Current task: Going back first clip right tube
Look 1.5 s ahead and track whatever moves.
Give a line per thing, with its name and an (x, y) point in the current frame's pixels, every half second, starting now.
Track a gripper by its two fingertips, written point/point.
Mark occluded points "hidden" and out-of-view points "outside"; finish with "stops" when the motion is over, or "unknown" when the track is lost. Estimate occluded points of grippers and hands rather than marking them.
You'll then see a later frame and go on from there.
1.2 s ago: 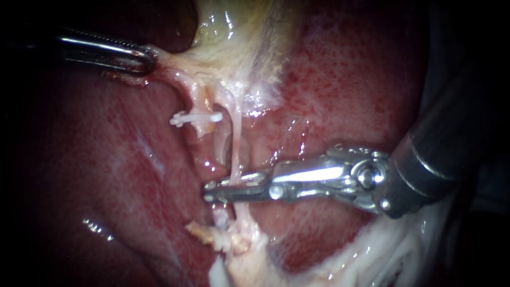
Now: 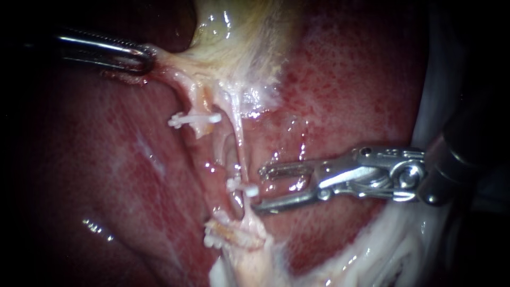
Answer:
gallbladder with attached tubes: (231, 54) (231, 54) (236, 54) (243, 54)
left gripper: (154, 54)/(151, 66) (154, 54)/(151, 66) (168, 61)/(164, 73) (186, 70)/(182, 81)
right gripper: (261, 172)/(253, 208) (302, 148)/(298, 194) (319, 138)/(318, 188) (321, 137)/(321, 188)

